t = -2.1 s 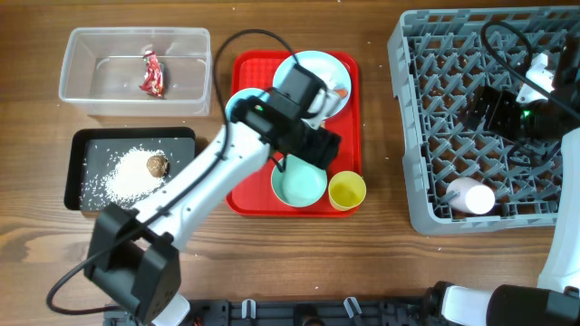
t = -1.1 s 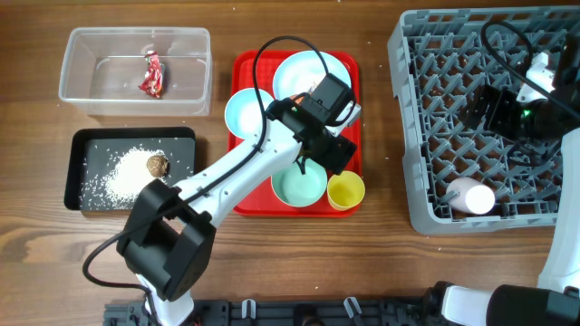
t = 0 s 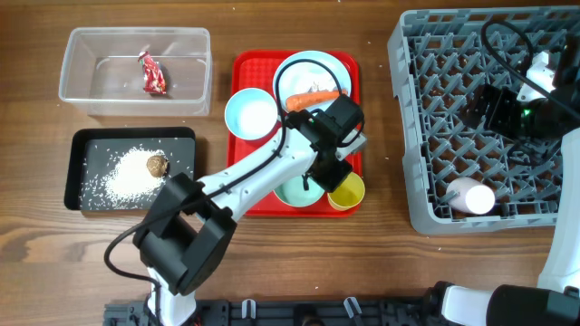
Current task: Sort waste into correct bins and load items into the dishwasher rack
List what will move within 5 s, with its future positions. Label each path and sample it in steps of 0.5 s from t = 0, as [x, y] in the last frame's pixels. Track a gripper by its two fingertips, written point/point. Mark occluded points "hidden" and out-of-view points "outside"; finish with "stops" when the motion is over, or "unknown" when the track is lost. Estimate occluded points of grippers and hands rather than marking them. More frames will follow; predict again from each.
yellow cup: [346, 191] [341, 152] [343, 111] [344, 88] [329, 76] [313, 65] [318, 67] [324, 69] [341, 76] [393, 94] [475, 134]
robot's left gripper: [327, 173]/[337, 183] [330, 158]/[330, 158] [332, 97]/[332, 97] [333, 84]/[333, 84] [312, 70]/[312, 70] [307, 66]/[307, 66] [310, 67]/[310, 67] [310, 67]/[310, 68] [310, 68]/[311, 69] [288, 85]/[298, 81] [266, 104]/[285, 103]
robot's right gripper: [460, 114]/[505, 135] [457, 113]/[501, 132] [397, 93]/[402, 79] [379, 84]/[390, 78] [414, 113]/[451, 127] [336, 84]/[336, 68] [325, 84]/[324, 75] [326, 83]/[326, 75] [350, 78]/[352, 74] [379, 110]/[400, 117] [525, 147]/[553, 170]

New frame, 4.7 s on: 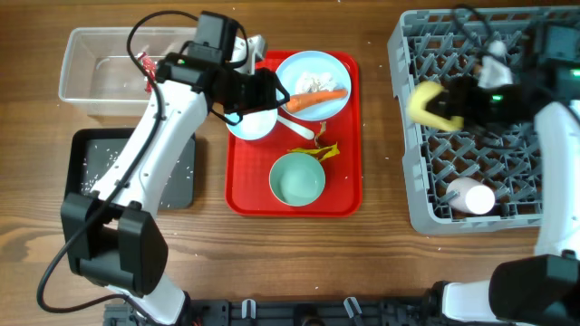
yellow cup: [434, 106] [503, 153] [538, 188] [532, 193] stops
yellow wrapper: [317, 148] [317, 148] [317, 148] [317, 148] [317, 148] [317, 148] hidden hidden [186, 74] stops
robot's left gripper: [272, 100]/[289, 97] [264, 105]/[282, 105] [263, 108]/[280, 108] [262, 109]/[281, 108] [257, 108]/[286, 108] [308, 131]/[335, 148] [318, 154]/[318, 154] [182, 38]/[186, 38] [215, 51]/[255, 58] [305, 75]/[324, 85] [286, 50]/[287, 50]
robot's right gripper: [426, 107]/[449, 119] [545, 157]/[573, 182] [524, 179]/[550, 202] [516, 174]/[553, 211] [414, 77]/[457, 89] [439, 80]/[478, 102] [450, 92]/[492, 113] [449, 95]/[491, 116] [448, 95]/[491, 116] [445, 103]/[487, 122] [445, 103]/[487, 122]

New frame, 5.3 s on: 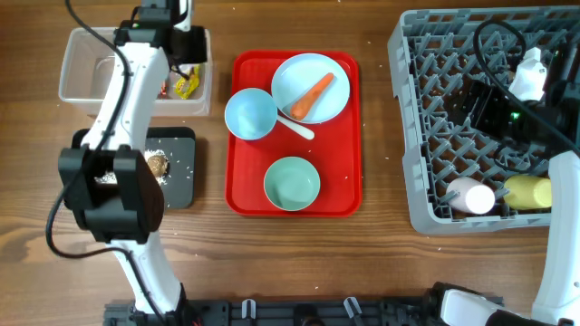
crumpled white tissue: [184, 71] [208, 80] [223, 91] [222, 99] [218, 106] [215, 107] [215, 105] hidden [154, 96] stops
clear plastic bin: [136, 71] [136, 71] [143, 72] [142, 73] [133, 72] [127, 72] stops
red wrapper: [152, 74] [152, 74] [156, 75] [155, 77] [150, 78] [146, 78] [144, 79] hidden [140, 91] stops
robot's left gripper: [186, 48]/[201, 48] [225, 52]/[265, 62] [218, 70]/[244, 74] [183, 75]/[212, 76] [222, 86]/[244, 84] [213, 90]/[230, 80] [223, 99]/[223, 99] [161, 35]/[162, 34] [223, 40]/[267, 39] [285, 89]/[319, 105] [296, 98]/[312, 105]

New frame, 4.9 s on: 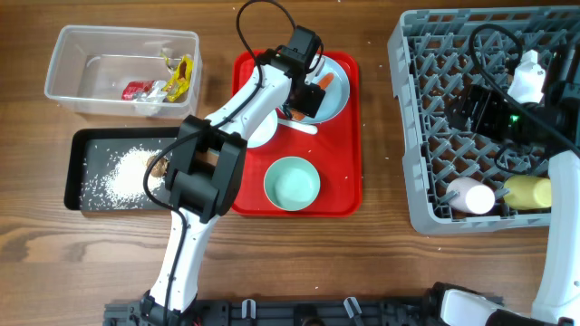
orange carrot: [311, 97] [307, 84] [252, 120] [197, 155] [164, 177] stops
light blue bowl: [250, 121] [250, 121] [250, 121] [250, 121] [250, 121] [250, 121] [250, 121] [249, 129] [244, 157] [241, 155] [316, 72]
round brown food scrap: [158, 166] [158, 166] hidden hidden hidden hidden [169, 149] stops
robot's left gripper: [291, 96]/[316, 108] [299, 93]/[310, 98] [166, 132]/[182, 131] [163, 189]/[179, 181] [162, 131]/[193, 118] [234, 115]/[270, 115] [131, 126]/[168, 95] [111, 131]/[145, 96] stops
robot's right gripper: [445, 108]/[490, 126] [446, 109]/[491, 126] [446, 108]/[491, 125] [446, 109]/[491, 126] [446, 110]/[490, 127] [379, 70]/[420, 77] [258, 123]/[286, 124] [274, 124]/[275, 124] [263, 115]/[283, 113] [262, 153]/[262, 153] [325, 79]/[325, 79]

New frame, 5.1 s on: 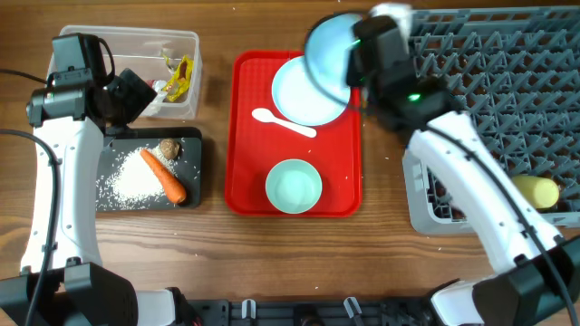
light blue bowl: [335, 52] [492, 17] [472, 32] [455, 39] [435, 60] [429, 60] stops
robot's right gripper: [385, 45]/[385, 45] [513, 5]/[513, 5] [482, 19]/[482, 19] [465, 30]/[466, 30] [422, 42]/[457, 21] [390, 26]/[426, 10] [298, 103]/[340, 83] [304, 174]/[331, 168] [311, 177]/[328, 173] [310, 177]/[324, 173] [319, 184]/[320, 184]

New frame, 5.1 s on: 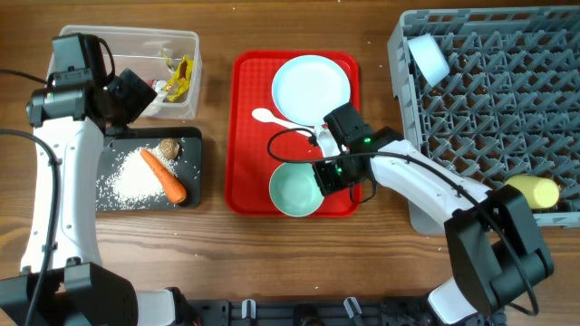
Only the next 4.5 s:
mint green bowl: [297, 189] [371, 130] [490, 84] [475, 98] [461, 107] [445, 126] [439, 132] [438, 135] [437, 138] hidden
light blue plate: [311, 91] [311, 91] [311, 91] [311, 91] [311, 91] [311, 91] [311, 91] [311, 91] [309, 95] [305, 107]
white plastic spoon: [284, 122] [284, 122] [284, 122] [284, 122] [284, 122] [284, 122] [284, 122] [284, 122] [279, 132] [268, 157]
robot's right gripper: [319, 184]/[320, 184] [410, 119]/[410, 119] [503, 83]/[504, 83] [483, 94]/[483, 93] [465, 104]/[473, 99] [425, 120]/[450, 98] [372, 88]/[419, 71] [296, 88]/[331, 82] [335, 106]/[351, 109] [342, 110]/[342, 110]

